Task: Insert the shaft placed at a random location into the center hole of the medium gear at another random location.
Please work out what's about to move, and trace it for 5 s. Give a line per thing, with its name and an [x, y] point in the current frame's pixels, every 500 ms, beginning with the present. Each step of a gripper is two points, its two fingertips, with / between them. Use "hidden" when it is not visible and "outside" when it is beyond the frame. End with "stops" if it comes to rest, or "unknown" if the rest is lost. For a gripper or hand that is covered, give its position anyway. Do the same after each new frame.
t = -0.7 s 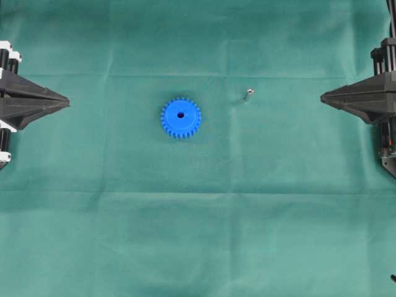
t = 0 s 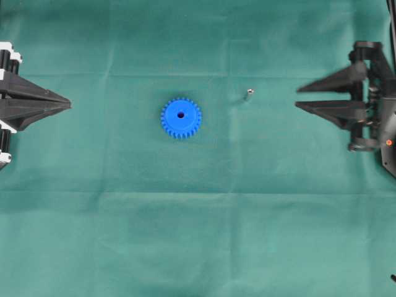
small metal shaft: [249, 95] [249, 95] [249, 95] [249, 95] [249, 94] [248, 89] [242, 88] [234, 88] [222, 90] [204, 95] [187, 100]
right gripper: [296, 90]/[295, 104] [280, 86]/[276, 104] [264, 81]/[257, 105] [250, 78]/[242, 104] [247, 85]/[244, 95] [246, 82]/[244, 90] [239, 81]/[237, 89] [231, 82]/[229, 89] [219, 83]/[217, 92] [201, 88]/[199, 96] [183, 93]/[182, 101]

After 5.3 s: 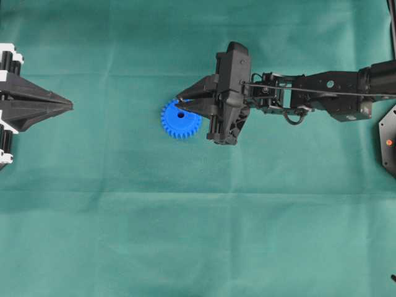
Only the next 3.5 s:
small metal shaft: [180, 103] [180, 109] [180, 111] [180, 112] stops
right gripper: [176, 97]/[174, 105] [177, 103]/[175, 111] [177, 105]/[175, 113] [176, 107]/[174, 115] [176, 108]/[173, 116] [175, 107]/[173, 117] [177, 97]/[173, 118] [178, 88]/[173, 119]

